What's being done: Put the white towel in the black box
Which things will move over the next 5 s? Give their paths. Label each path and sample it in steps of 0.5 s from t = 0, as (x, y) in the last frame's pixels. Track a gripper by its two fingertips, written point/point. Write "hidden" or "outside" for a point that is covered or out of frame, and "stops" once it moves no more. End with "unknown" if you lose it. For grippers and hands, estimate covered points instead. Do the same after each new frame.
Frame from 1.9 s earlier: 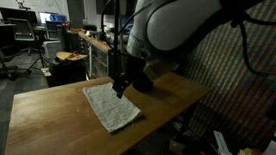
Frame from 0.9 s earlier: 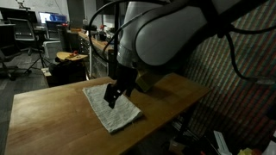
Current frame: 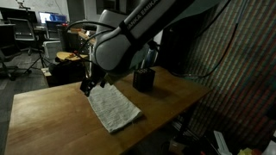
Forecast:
white towel: (112, 107) (112, 107) (112, 107) (112, 106) (110, 105) (107, 102) (102, 90) (110, 77) (121, 70) (133, 64) (142, 59)
gripper: (101, 87)/(87, 95) (104, 86)/(93, 94) (110, 95)/(101, 104) (108, 100)/(101, 107) (104, 101)/(102, 104) (100, 94)/(99, 96) (100, 77)/(98, 78) (109, 63)/(108, 64) (122, 50)/(120, 51) (136, 39)/(134, 40) (143, 47)/(142, 47)

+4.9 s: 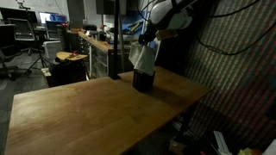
white towel: (142, 58) (142, 66) (142, 74) (143, 75) (143, 76) (143, 76) (141, 75) (139, 76) (139, 76) (137, 76) (136, 76)
black box: (144, 80) (144, 80) (144, 80) (144, 80) (144, 80) (143, 80) (142, 80) (140, 81) (138, 82) (136, 83) (135, 83)
gripper: (144, 45)/(142, 46) (142, 55)/(141, 56) (143, 61)/(142, 62) (144, 67)/(142, 68) (147, 68)/(146, 69) (145, 69)/(144, 70) (140, 71)/(138, 72) (140, 73)/(139, 74) (138, 78)/(137, 79) (137, 79)/(136, 80) (137, 77)/(133, 81)

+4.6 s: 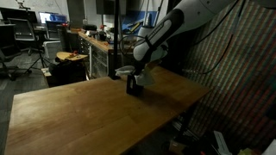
gripper: (137, 79)/(135, 81) (137, 76)/(132, 80) (138, 72)/(132, 77) (138, 71)/(130, 76) (137, 68)/(129, 73) (138, 62)/(129, 66) (145, 66)/(136, 70) (153, 74)/(142, 78) (151, 77)/(141, 81) (148, 80)/(139, 86) (145, 79)/(137, 84)

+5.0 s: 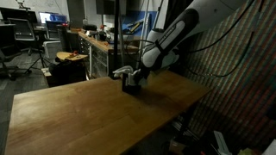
white towel: (132, 76) (132, 76) (131, 76) (130, 75) (128, 74) (128, 73) (127, 72) (126, 72) (125, 73) stops
gripper: (145, 79)/(137, 84) (148, 80)/(140, 85) (148, 81)/(141, 86) (145, 84)/(143, 85) (141, 77)/(141, 78) (139, 72)/(138, 73) (137, 70)/(137, 71) (134, 67)/(134, 67) (128, 71)/(128, 71) (124, 73)/(124, 74) (126, 74)/(126, 75)

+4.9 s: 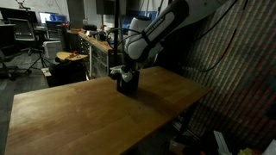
gripper: (126, 74)/(125, 74) (128, 76)/(128, 76) (130, 78)/(129, 79) (130, 77)/(127, 79) (130, 75)/(125, 79) (127, 76)/(127, 76) (126, 73)/(126, 73) (126, 67)/(125, 69) (130, 64)/(124, 69) (132, 60)/(124, 66) (129, 59)/(121, 66)

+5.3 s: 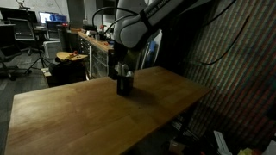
white towel: (124, 75) (124, 75) (124, 75) (124, 75) (124, 75) (125, 75) (125, 76) (126, 77) (126, 78) (127, 80) (128, 81)
gripper: (121, 61)/(113, 69) (119, 62)/(109, 69) (119, 60)/(110, 67) (119, 60)/(110, 67) (122, 62)/(113, 69) (119, 65)/(115, 68) (119, 66)/(119, 66) (126, 67)/(125, 68) (127, 70)/(126, 70) (127, 73)/(126, 74) (129, 78)/(129, 79)

